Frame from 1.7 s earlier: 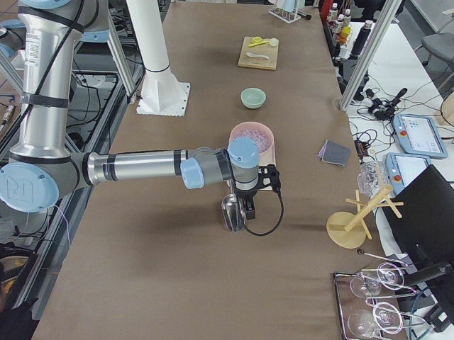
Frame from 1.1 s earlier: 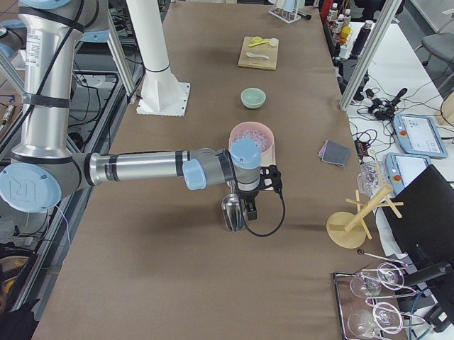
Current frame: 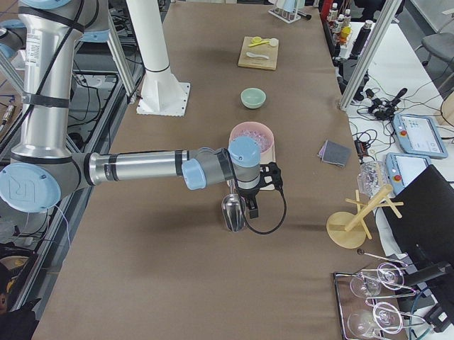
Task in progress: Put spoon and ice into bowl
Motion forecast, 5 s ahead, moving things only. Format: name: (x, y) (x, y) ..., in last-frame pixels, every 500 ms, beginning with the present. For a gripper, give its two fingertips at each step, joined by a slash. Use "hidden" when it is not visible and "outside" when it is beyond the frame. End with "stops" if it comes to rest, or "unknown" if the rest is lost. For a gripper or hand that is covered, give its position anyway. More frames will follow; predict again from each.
clear ice cube: hidden hidden hidden hidden hidden (245, 139) (245, 139) (245, 139) (246, 132) (249, 107) (250, 95)
left gripper: (252, 217)/(257, 217) (252, 216)/(257, 216) (254, 201)/(259, 200) (256, 183)/(261, 183) (258, 165)/(262, 165) (251, 148)/(255, 148) (247, 140)/(251, 140) (245, 139)/(248, 139) (244, 132)/(248, 132) (248, 106)/(251, 106) (248, 94)/(252, 94)
right gripper: outside outside outside outside (266, 20)/(266, 18) (265, 34)/(265, 31) (263, 40)/(263, 37) (262, 41)/(262, 38) (261, 43)/(261, 40) (260, 47)/(260, 44) (258, 51)/(258, 48)

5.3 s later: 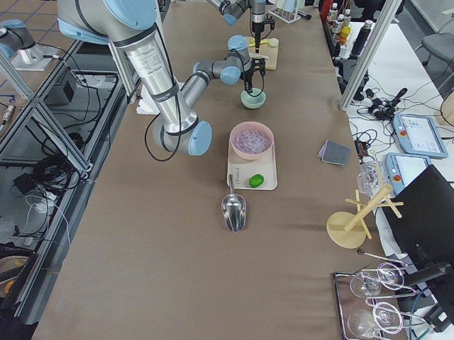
white spoon: (258, 56) (258, 56) (258, 56) (258, 56) hidden hidden hidden hidden (257, 96) stops
left gripper: (248, 92)/(251, 92) (247, 93)/(250, 93) (246, 94)/(250, 94) (246, 96)/(250, 96) (252, 108)/(256, 108) (258, 119)/(261, 119) (262, 134)/(266, 134) (264, 152)/(268, 152) (266, 164)/(270, 163) (265, 183)/(270, 182) (263, 204)/(269, 203)
right gripper: (257, 53)/(257, 50) (257, 55)/(257, 52) (257, 56)/(257, 53) (258, 58)/(258, 55) (258, 61)/(258, 58) (258, 63)/(258, 61) (258, 71)/(258, 69) (259, 82)/(259, 80) (263, 71)/(263, 68) (263, 48)/(263, 46) (261, 23)/(261, 21)

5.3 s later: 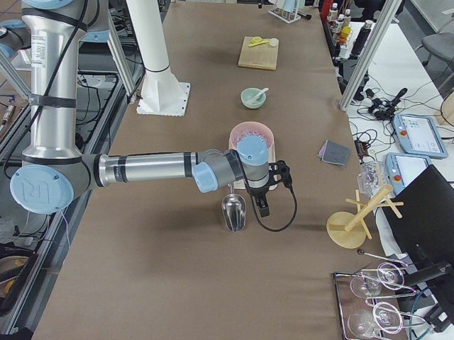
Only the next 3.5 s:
left gripper: (262, 217)/(268, 215) (262, 223)/(267, 222) (261, 229)/(266, 228) (258, 235)/(264, 234) (255, 241)/(261, 240) (251, 242)/(257, 241) (248, 241)/(254, 240) (245, 240)/(250, 240)

